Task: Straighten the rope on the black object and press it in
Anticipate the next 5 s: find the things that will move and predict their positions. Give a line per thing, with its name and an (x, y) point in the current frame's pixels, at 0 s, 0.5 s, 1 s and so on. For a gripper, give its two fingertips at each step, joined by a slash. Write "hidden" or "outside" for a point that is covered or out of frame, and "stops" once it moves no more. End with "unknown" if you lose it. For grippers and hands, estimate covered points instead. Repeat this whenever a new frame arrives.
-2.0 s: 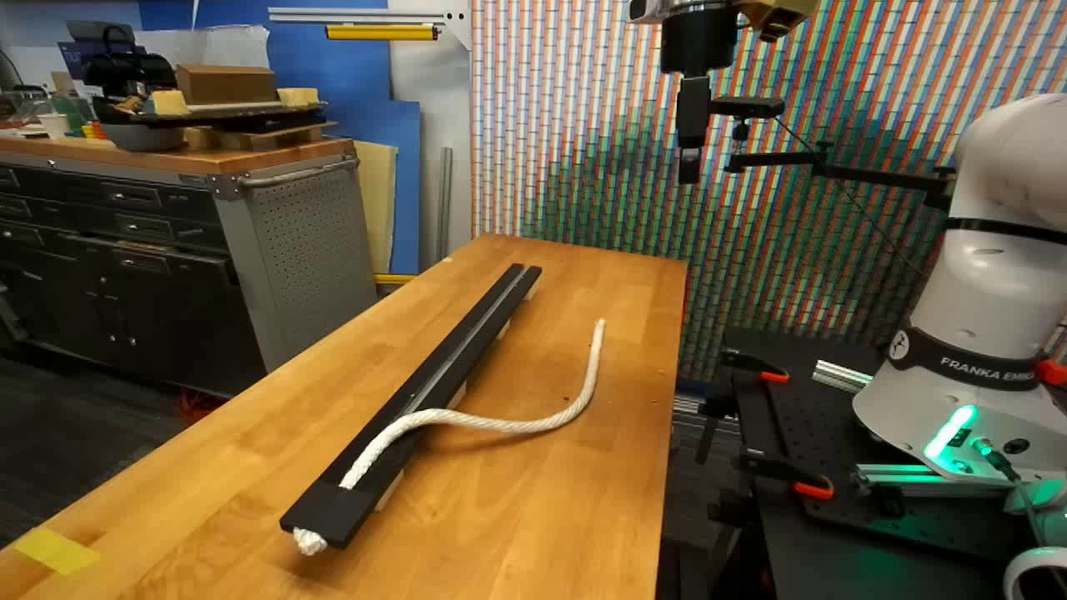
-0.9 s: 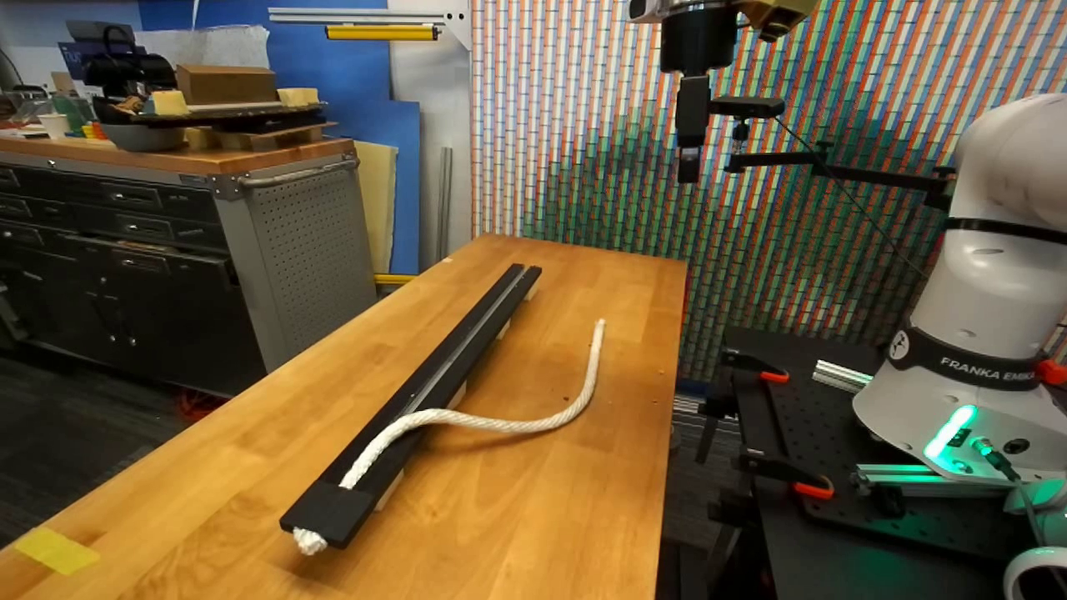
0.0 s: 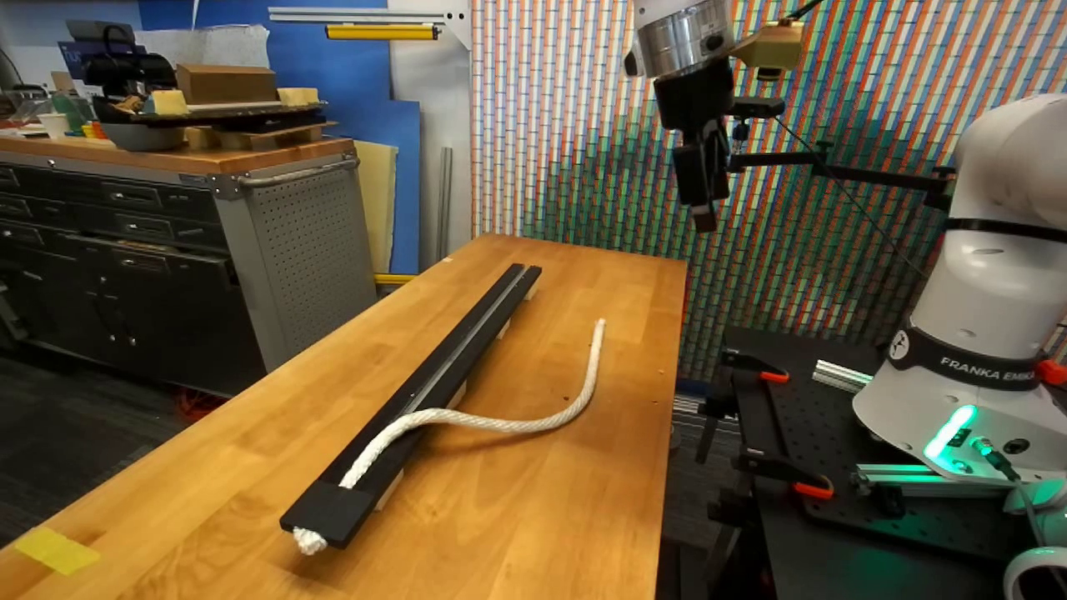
gripper: (719, 198)/(707, 229) (710, 211)/(697, 243) (709, 211)/(696, 243) (709, 212)/(696, 243) (661, 231)/(625, 253) (619, 249)/(569, 262) (625, 249)/(571, 257) (624, 258)/(572, 264) (624, 259)/(572, 265) (632, 280)/(579, 286) (627, 301)/(576, 301)

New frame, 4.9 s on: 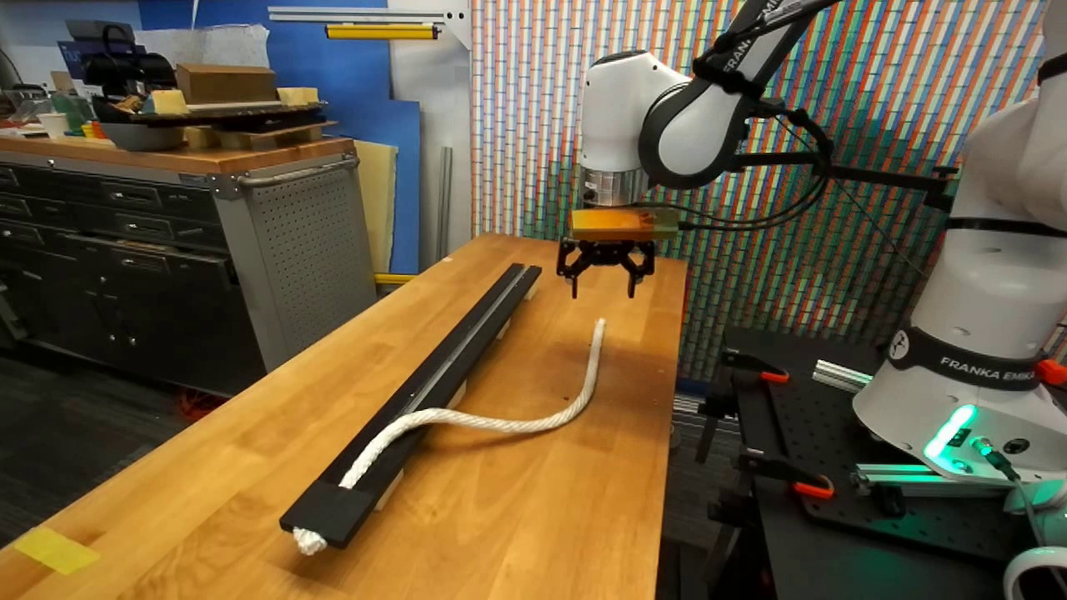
white rope: (480, 423) (480, 423) (480, 423) (480, 423) (480, 423) (479, 422) (478, 422) (477, 419) (476, 414) (473, 404) (470, 393)
gripper: (628, 296)/(576, 297) (627, 314)/(578, 312) (616, 327)/(569, 321) (613, 325)/(568, 319) (611, 331)/(572, 325) (595, 329)/(582, 326) (594, 326)/(588, 325) (590, 307)/(584, 306) (578, 277)/(572, 276) (566, 245)/(561, 244) (563, 225)/(558, 223)

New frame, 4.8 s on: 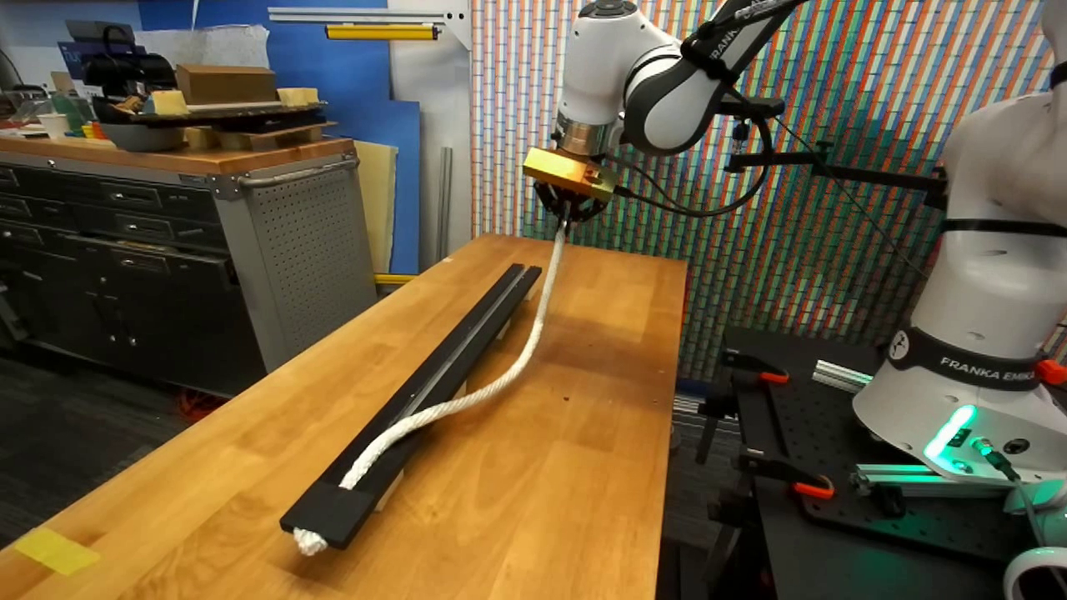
white rope: (472, 397) (468, 387) (464, 379) (462, 375) (460, 370) (457, 367) (453, 365) (447, 364) (445, 366) (442, 369) (439, 374)
gripper: (565, 233)/(560, 231) (560, 212)/(555, 210) (553, 198)/(548, 195) (543, 193)/(538, 189) (537, 180)/(533, 176) (533, 187)/(529, 183) (522, 191)/(517, 188) (513, 183)/(508, 179) (516, 206)/(511, 203) (524, 232)/(520, 229) (536, 247)/(531, 245)

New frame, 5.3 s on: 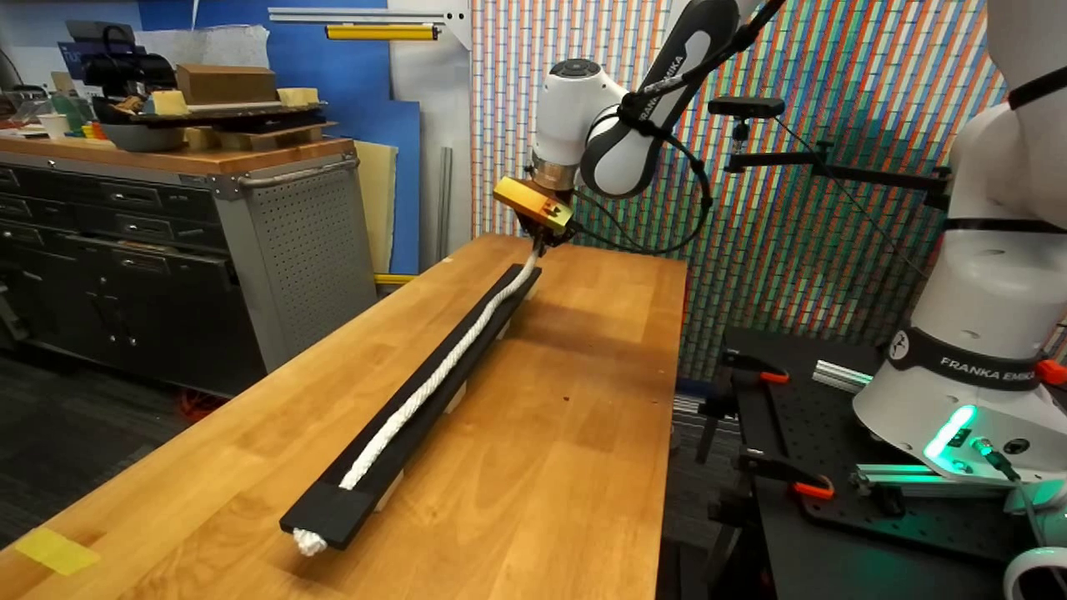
gripper: (540, 255)/(536, 253) (534, 261)/(530, 259) (529, 260)/(525, 258) (529, 270)/(525, 268) (534, 268)/(516, 261) (542, 263)/(506, 248) (537, 245)/(496, 233) (557, 257)/(509, 255) (607, 283)/(563, 297) (645, 292)/(614, 319) (645, 292)/(616, 319)

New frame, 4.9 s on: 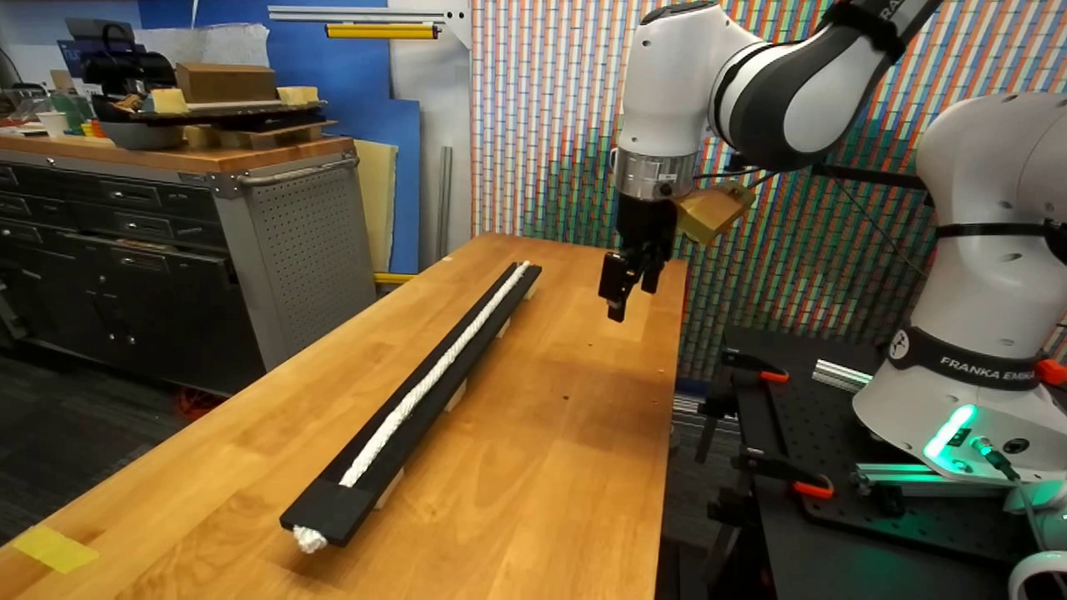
gripper: (645, 292)/(616, 319) (632, 284)/(604, 315) (577, 252)/(549, 285) (515, 254)/(481, 287) (461, 270)/(419, 302) (429, 309)/(388, 350) (392, 358)/(338, 411) (360, 387)/(286, 439) (352, 408)/(322, 429) (359, 425)/(359, 426) (378, 446)/(377, 446)

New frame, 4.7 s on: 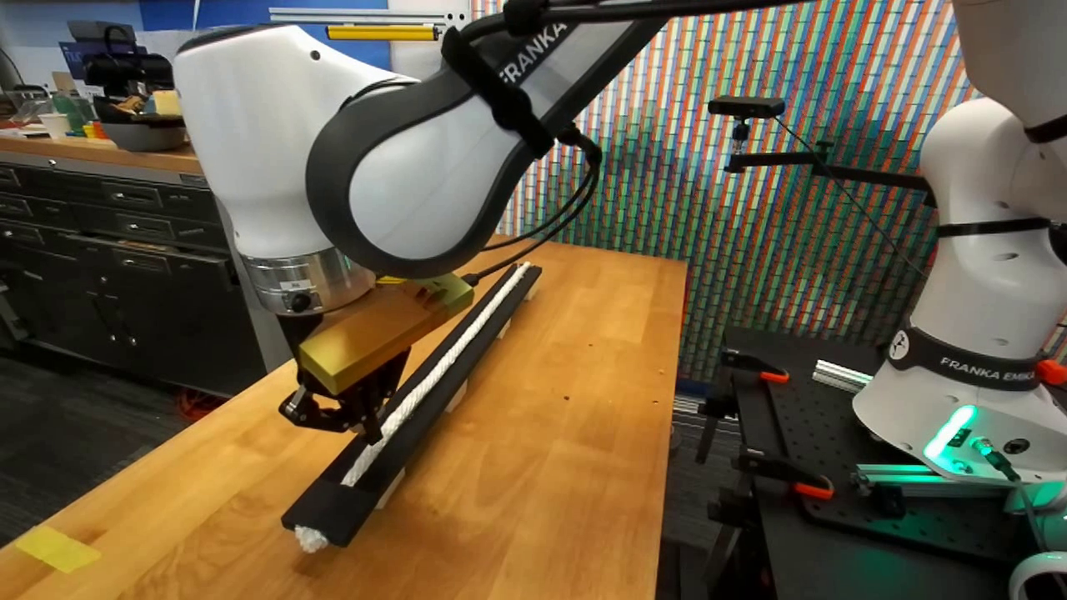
gripper: (372, 435)/(372, 435) (377, 450)/(376, 450) (370, 451)/(369, 451) (379, 459)/(379, 460) (373, 451)/(372, 452) (372, 412)/(371, 412) (389, 408)/(389, 408) (393, 410)/(393, 410) (404, 417)/(403, 418) (405, 418)/(405, 419) (410, 409)/(409, 409)

